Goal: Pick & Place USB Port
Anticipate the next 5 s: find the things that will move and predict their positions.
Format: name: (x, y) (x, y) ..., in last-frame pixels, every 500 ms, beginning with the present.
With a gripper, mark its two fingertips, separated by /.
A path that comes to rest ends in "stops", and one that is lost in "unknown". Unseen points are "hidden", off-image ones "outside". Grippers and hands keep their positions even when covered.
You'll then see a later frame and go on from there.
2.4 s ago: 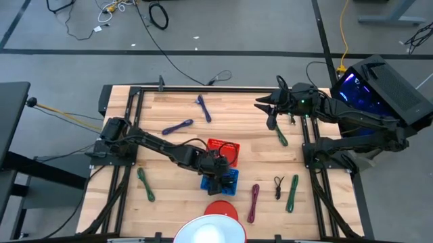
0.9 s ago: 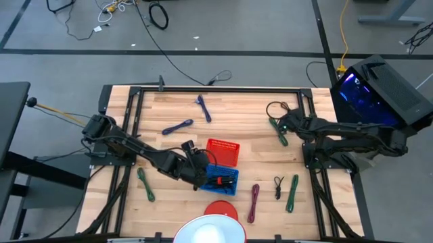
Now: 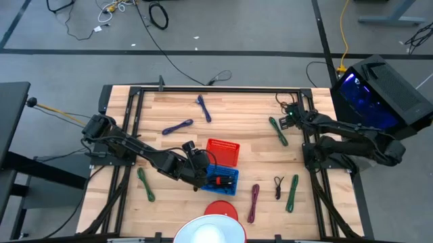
black bundled USB cable: hidden hidden hidden hidden hidden (240, 125) (242, 134) (242, 140) (234, 154) (226, 167) (217, 179)
robot's left gripper: (206, 154)/(210, 163) (207, 155)/(211, 163) (207, 155)/(211, 163) (211, 153)/(215, 162) (220, 145)/(224, 154) (231, 133)/(237, 142) (238, 132)/(243, 143) (240, 130)/(244, 138) (242, 138)/(242, 139) (226, 163)/(226, 164) (218, 170)/(219, 170)
robot's right gripper: (289, 117)/(297, 115) (289, 120)/(297, 118) (292, 118)/(292, 118) (283, 115)/(283, 115) (258, 113)/(258, 113) (249, 127)/(249, 127) (250, 135)/(250, 135) (251, 141)/(251, 141) (251, 143)/(251, 141) (252, 134)/(252, 128) (252, 131)/(253, 125)

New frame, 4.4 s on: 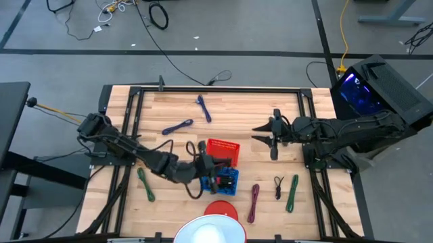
black bundled USB cable: (228, 165) (217, 178) stops
robot's left gripper: (230, 160)/(230, 161) (218, 168)/(218, 169) (219, 174)/(219, 174) (220, 177)/(221, 182) (223, 175)/(225, 184) (230, 177)/(230, 186) stops
robot's right gripper: (252, 136)/(252, 130) (252, 132)/(253, 126) (252, 131)/(253, 124) (252, 131)/(253, 124) (252, 131)/(253, 124) (261, 151)/(262, 145) (275, 170)/(276, 165) (284, 170)/(286, 164) (285, 181)/(287, 175) (283, 184)/(284, 179) (279, 183)/(280, 177)

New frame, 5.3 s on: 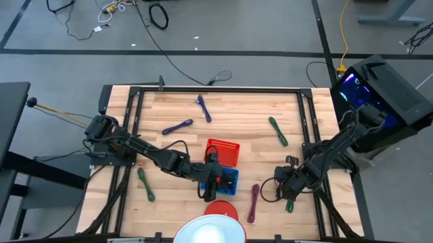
black bundled USB cable: (278, 188) (279, 188) (275, 185) (264, 176) (252, 167) (244, 164) (240, 165) (235, 166) (232, 166) (229, 172) (227, 177)
robot's left gripper: (229, 175)/(229, 185) (229, 175)/(229, 185) (229, 175)/(229, 185) (229, 173)/(229, 183) (229, 171)/(230, 181) (232, 161)/(234, 171) (240, 159)/(240, 170) (241, 161)/(241, 163) (231, 163)/(231, 165) (219, 170)/(219, 172) (220, 173)/(220, 175)
robot's right gripper: (280, 184)/(281, 178) (283, 185)/(283, 179) (282, 182)/(282, 179) (277, 174)/(277, 174) (262, 161)/(262, 161) (251, 168)/(251, 168) (247, 164)/(247, 164) (242, 166)/(242, 166) (247, 163)/(246, 159) (249, 157)/(248, 152) (248, 155)/(248, 149)

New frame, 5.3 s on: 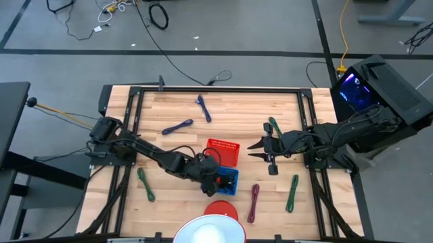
purple bundled cable: (177, 127) (177, 127) (177, 127) (177, 127) (177, 127) (177, 127) (177, 127) (178, 127) (185, 127) (207, 124) (218, 137)
robot's left gripper: (218, 175)/(218, 176) (219, 176)/(222, 182) (227, 174)/(230, 182) (204, 145)/(209, 153) (175, 126)/(180, 132) (173, 127)/(177, 133) (173, 124)/(178, 130) (172, 127)/(176, 133) (179, 132)/(179, 132) (206, 129)/(206, 130) (218, 139)/(218, 140)
robot's right gripper: (248, 154)/(248, 149) (248, 154)/(248, 149) (248, 154)/(248, 149) (249, 155)/(249, 150) (249, 155)/(249, 150) (249, 157)/(249, 151) (249, 156)/(249, 151) (249, 157)/(249, 152) (249, 155)/(249, 149) (245, 148)/(245, 143) (229, 146)/(229, 141)

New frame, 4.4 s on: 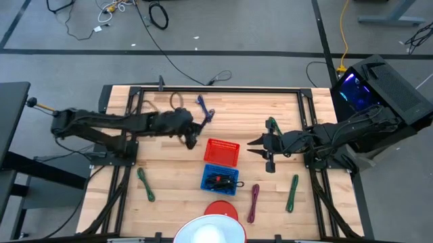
purple bundled cable: (205, 121) (216, 134) (220, 139) (220, 140) (220, 140) (227, 143) (230, 145) (225, 149) (224, 151) (221, 152) (220, 153)
robot's left gripper: (202, 127)/(202, 127) (216, 138)/(216, 139) (221, 141)/(222, 142) (221, 141)/(222, 142) (221, 141)/(222, 146) (214, 138)/(215, 143) (208, 134)/(210, 138) (208, 133)/(210, 138) (208, 133)/(210, 138) (208, 133)/(210, 138) (195, 121)/(197, 125)
robot's right gripper: (247, 149)/(248, 144) (232, 147)/(232, 142) (223, 141)/(223, 136) (219, 140)/(219, 138) (221, 141)/(221, 141) (228, 147)/(228, 147) (228, 143)/(229, 143) (223, 151)/(223, 151) (223, 151)/(223, 151) (222, 152)/(223, 147) (220, 151)/(219, 146)

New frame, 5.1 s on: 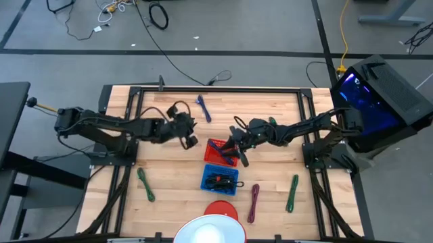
purple bundled cable: (204, 109) (204, 109) (204, 109) (204, 109) (204, 109) (204, 109) (204, 109) hidden hidden hidden (221, 140)
robot's left gripper: (195, 118)/(197, 122) (196, 113)/(198, 117) (203, 113)/(203, 116) (206, 111)/(205, 115) (207, 114)/(206, 117) (210, 112)/(209, 115) (211, 112)/(210, 115) (210, 113)/(210, 114) (207, 110)/(207, 110) (214, 128)/(214, 128) (225, 134)/(225, 134)
robot's right gripper: (220, 156)/(219, 151) (228, 177)/(225, 173) (229, 179)/(226, 175) (230, 180)/(227, 176) (229, 180)/(226, 176) (229, 179)/(226, 175) (229, 179)/(226, 175) (229, 179)/(226, 174) (227, 175)/(225, 171) (226, 169)/(224, 165) (228, 170)/(226, 166)

